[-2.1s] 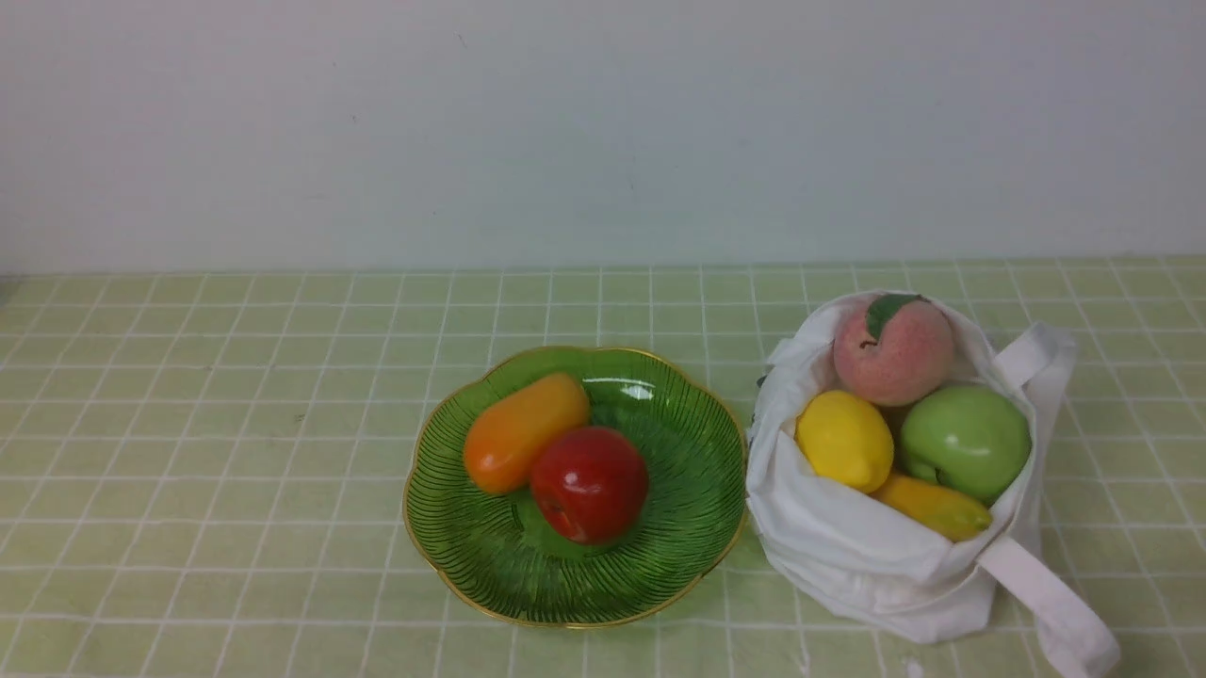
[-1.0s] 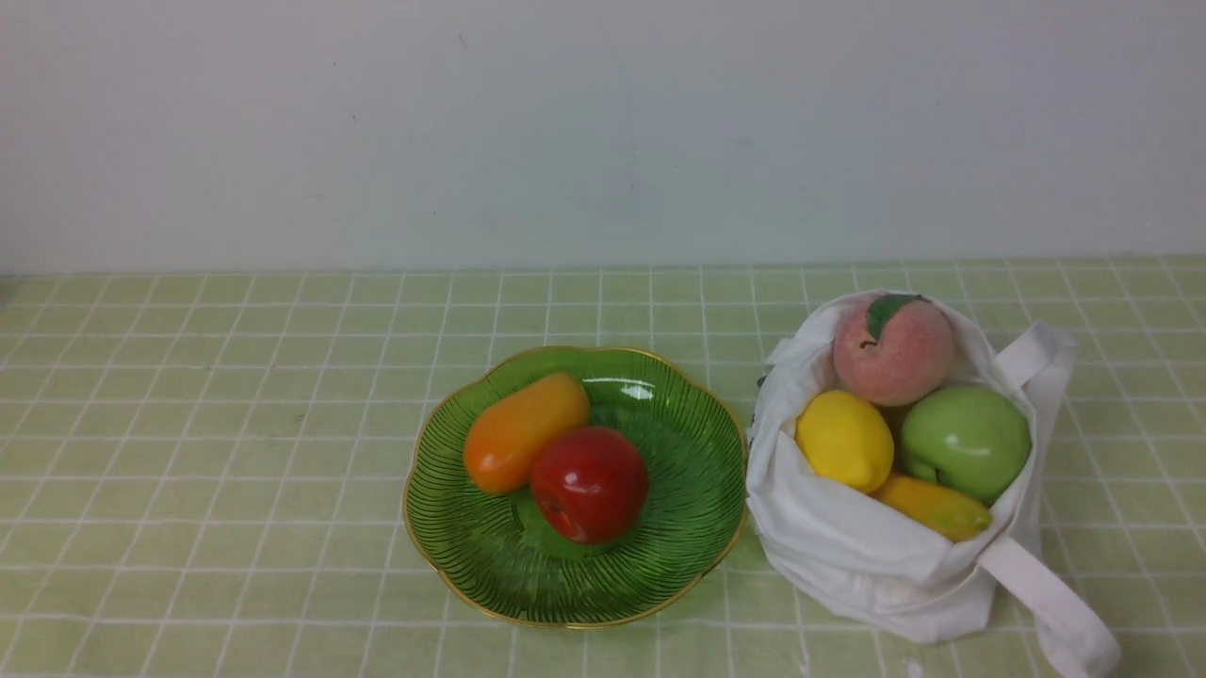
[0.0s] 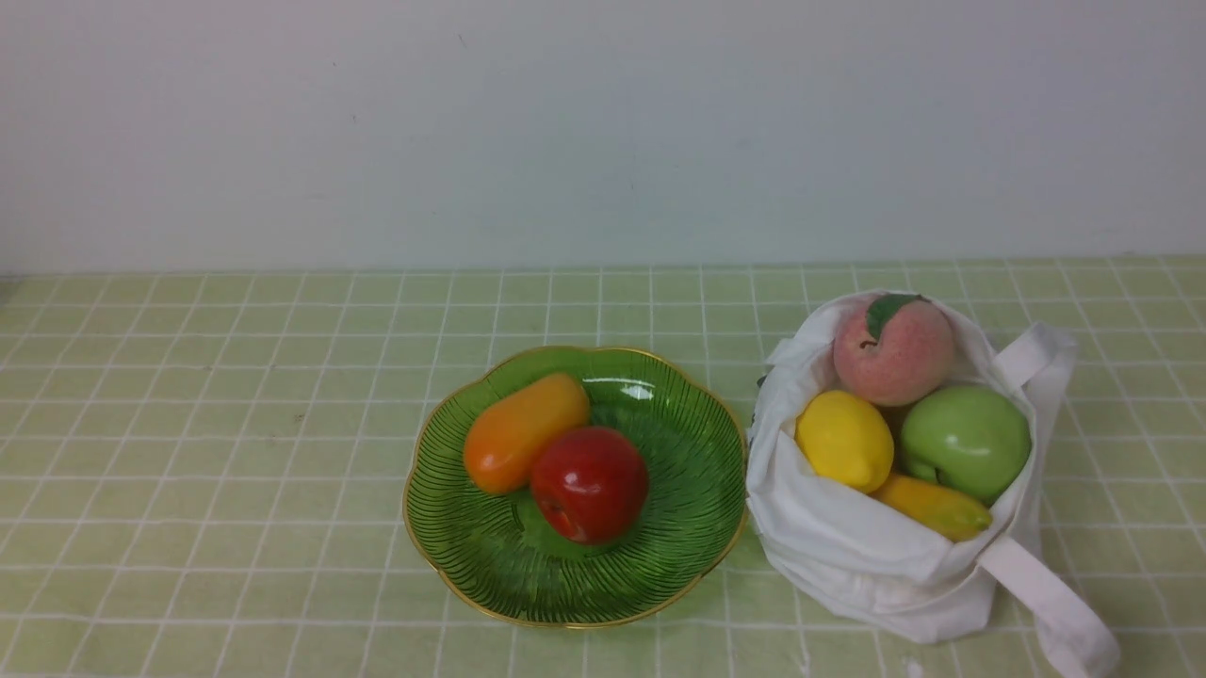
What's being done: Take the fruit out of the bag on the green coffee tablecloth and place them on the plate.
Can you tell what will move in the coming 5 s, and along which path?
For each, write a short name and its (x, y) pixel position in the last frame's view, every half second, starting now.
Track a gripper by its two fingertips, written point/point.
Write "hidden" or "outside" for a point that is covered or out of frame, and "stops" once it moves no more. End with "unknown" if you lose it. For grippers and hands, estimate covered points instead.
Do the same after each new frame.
yellow banana: (904, 486) (904, 486) (904, 486) (904, 486) (904, 486) (904, 486) (906, 485) (930, 492) (979, 499) (1009, 485) (1021, 467)
pink peach: (893, 348) (893, 348) (893, 348) (893, 348) (893, 348) (893, 348) (893, 348) (913, 351) (952, 342) (954, 322) (922, 320)
yellow lemon: (844, 443) (844, 443) (844, 443) (844, 443) (844, 443) (844, 443) (843, 442) (851, 442) (879, 435) (894, 433) (887, 467)
green apple: (965, 443) (965, 443) (965, 443) (965, 443) (965, 443) (965, 443) (965, 443) (978, 449) (1006, 460) (1016, 464) (1006, 469)
white cloth bag: (906, 478) (906, 478) (906, 478) (906, 478) (906, 478) (906, 478) (906, 478) (914, 484) (930, 492) stops
robot's right gripper: outside outside outside (1036, 457)/(1043, 457) (926, 505)/(991, 490) (918, 525)/(988, 512) (929, 523)/(969, 516) (964, 511)/(1006, 502) (1070, 516)/(1117, 500) (1085, 519)/(1133, 503) (1109, 502)/(1159, 485)

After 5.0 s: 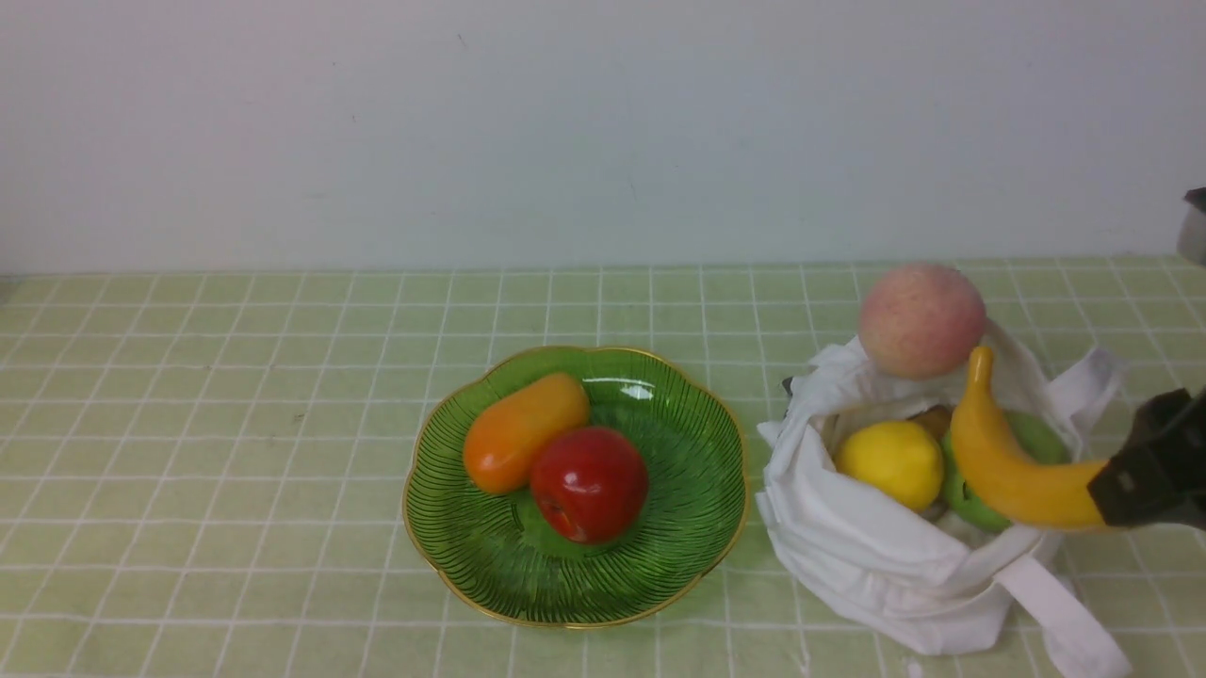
yellow banana: (1021, 467) (1093, 414) (782, 405) (697, 375) (641, 446) (626, 480) stops
pink peach: (922, 320) (948, 358) (952, 358) (952, 358) hidden hidden (952, 358) stops
red apple: (588, 484) (588, 484) (588, 484) (588, 484) (538, 511) (510, 529) (518, 528) stops
robot's right gripper: (1109, 502)/(1159, 485) (1192, 469)/outside (905, 444)/(935, 427) (754, 408)/(788, 398) (668, 441)/(735, 403) (751, 379)/(786, 343) outside outside outside outside outside

